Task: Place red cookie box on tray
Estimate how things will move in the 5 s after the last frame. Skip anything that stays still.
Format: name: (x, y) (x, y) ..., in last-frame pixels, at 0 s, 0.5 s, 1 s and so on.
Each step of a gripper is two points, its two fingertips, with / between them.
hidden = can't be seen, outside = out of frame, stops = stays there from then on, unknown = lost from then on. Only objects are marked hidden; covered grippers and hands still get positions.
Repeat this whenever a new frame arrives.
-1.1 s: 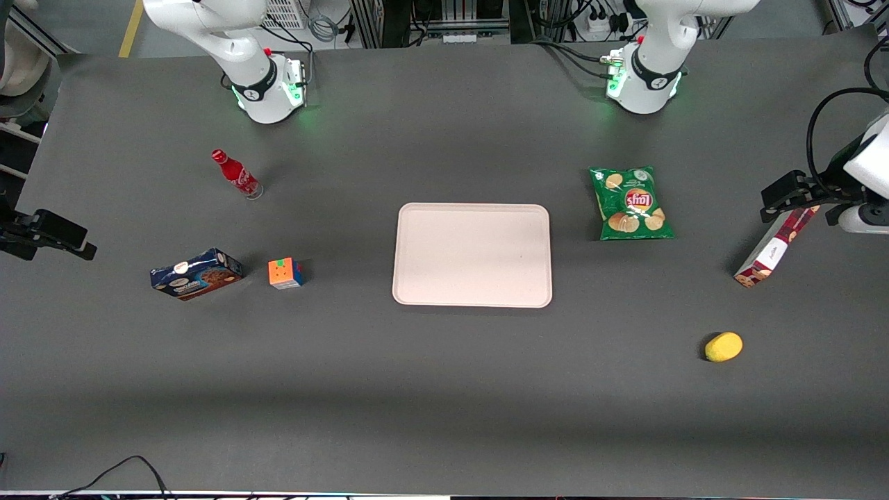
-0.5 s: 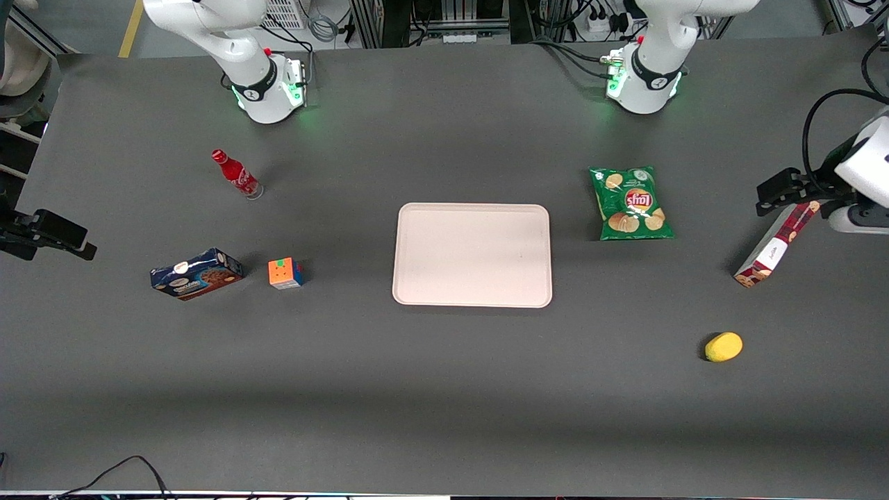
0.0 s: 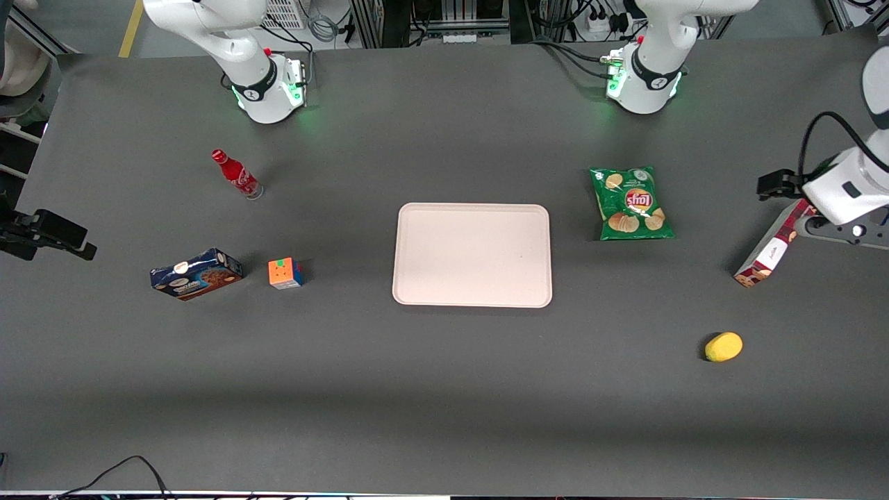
red cookie box: (776, 244) (776, 244) (776, 244) (776, 244) (776, 244) (769, 243) (757, 242) (733, 240) (620, 213) (571, 235) (553, 246)
gripper: (763, 195)/(819, 202) (803, 204)/(852, 226) (796, 210)/(835, 237) (779, 220)/(814, 246) (763, 222)/(795, 246) (758, 239)/(768, 246) (759, 248)/(767, 253) (726, 247)/(734, 251) (611, 222)/(620, 223) (561, 243)/(569, 243) (528, 257)/(535, 257)

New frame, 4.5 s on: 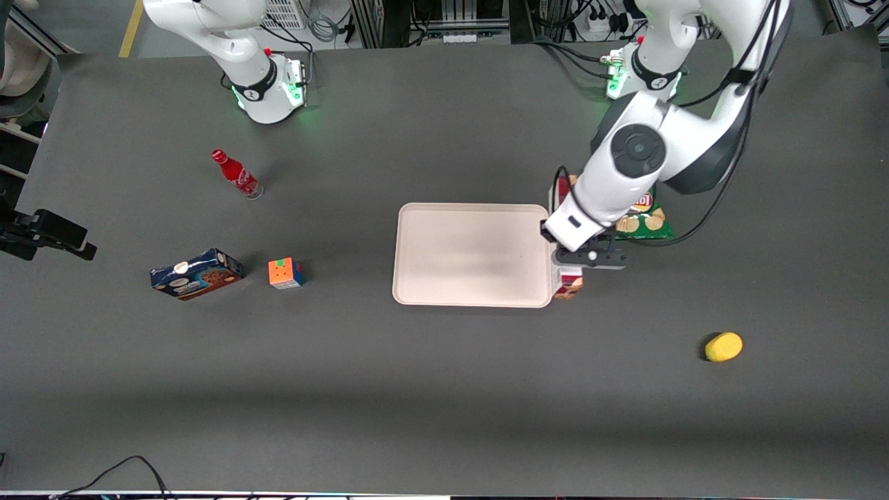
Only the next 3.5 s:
red cookie box: (568, 236) (552, 246) (535, 257) stops
gripper: (558, 245)/(566, 245) (527, 258)/(535, 258) (527, 263)/(534, 263) (533, 264)/(539, 264) (531, 263)/(538, 263) (527, 263)/(540, 262) (518, 265)/(555, 264) (580, 278)/(626, 274)

